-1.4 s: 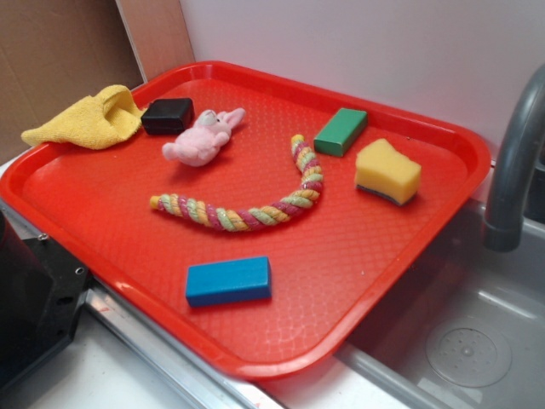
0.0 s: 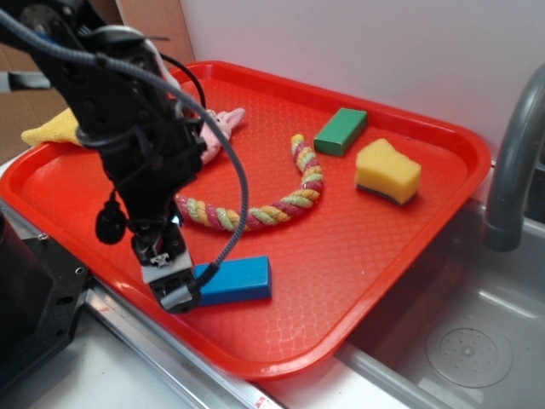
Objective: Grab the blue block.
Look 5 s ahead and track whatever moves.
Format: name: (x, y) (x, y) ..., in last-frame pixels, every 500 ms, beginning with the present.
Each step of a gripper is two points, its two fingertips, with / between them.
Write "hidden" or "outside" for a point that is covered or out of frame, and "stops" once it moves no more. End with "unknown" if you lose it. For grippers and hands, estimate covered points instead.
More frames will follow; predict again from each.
blue block: (229, 281) (229, 279) (228, 270) (238, 291) (238, 291) (238, 291) (238, 291) (238, 291) (234, 295) (183, 262) (101, 146)
black robot gripper: (181, 307)/(174, 227) (210, 336)/(205, 251) (228, 338)/(223, 255) (212, 322)/(202, 232) (218, 318)/(205, 226) (223, 314)/(208, 219) (238, 320)/(222, 226) (272, 337)/(254, 245) (275, 338)/(258, 260) (232, 291)/(213, 240) (153, 153)/(117, 125)

